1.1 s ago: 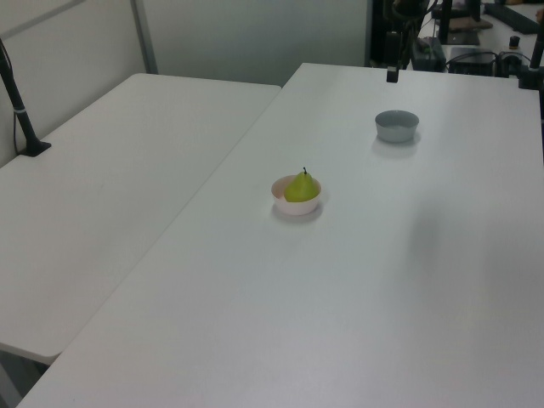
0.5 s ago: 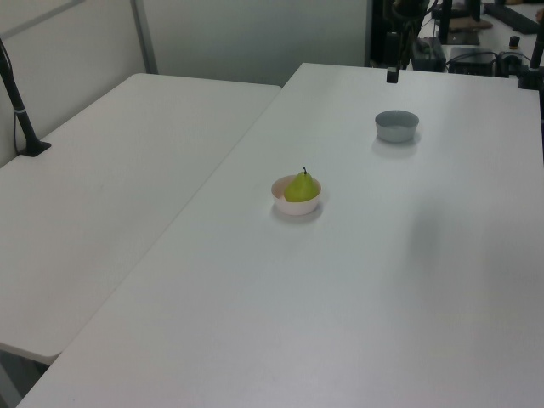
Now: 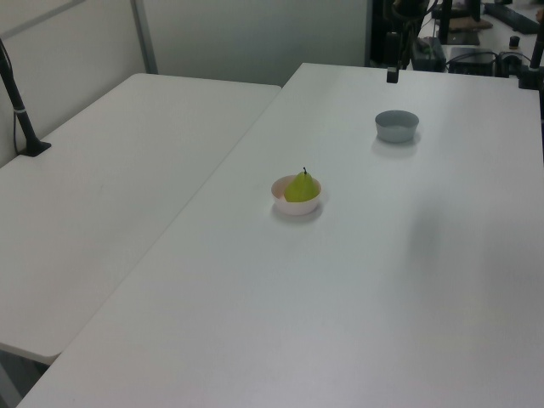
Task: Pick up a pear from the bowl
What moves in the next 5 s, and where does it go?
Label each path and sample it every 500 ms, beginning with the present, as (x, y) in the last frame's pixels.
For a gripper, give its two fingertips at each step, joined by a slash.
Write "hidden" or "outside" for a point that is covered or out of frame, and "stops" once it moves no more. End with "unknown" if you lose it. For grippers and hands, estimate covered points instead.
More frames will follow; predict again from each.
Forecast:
gripper: (404, 65)/(392, 82) (404, 65)/(392, 82) (404, 65)/(393, 82) (392, 71)/(381, 88) (348, 106)/(338, 124) (323, 148)/(314, 168) (305, 170)/(297, 191) (302, 172)/(297, 190) stops

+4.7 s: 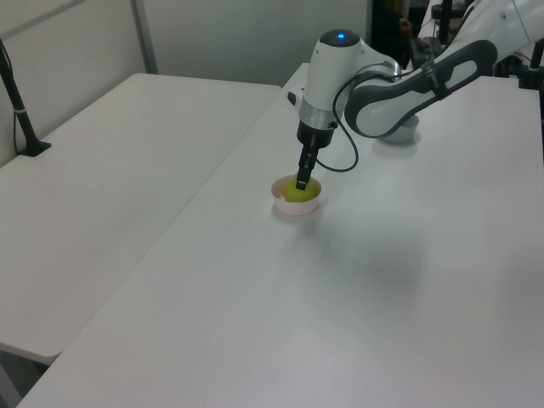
green pear: (301, 190) (301, 189) (302, 185) (306, 169) (328, 142) (369, 143) (389, 154) (396, 158) stops
gripper: (304, 176)/(300, 188) (304, 176)/(300, 187) (305, 171)/(302, 183) (309, 154)/(305, 165) (332, 126)/(327, 137) (374, 124)/(372, 134) (390, 140)/(390, 151) (393, 141)/(392, 153) (390, 123)/(388, 143) (367, 110)/(360, 131) (368, 107)/(357, 128)

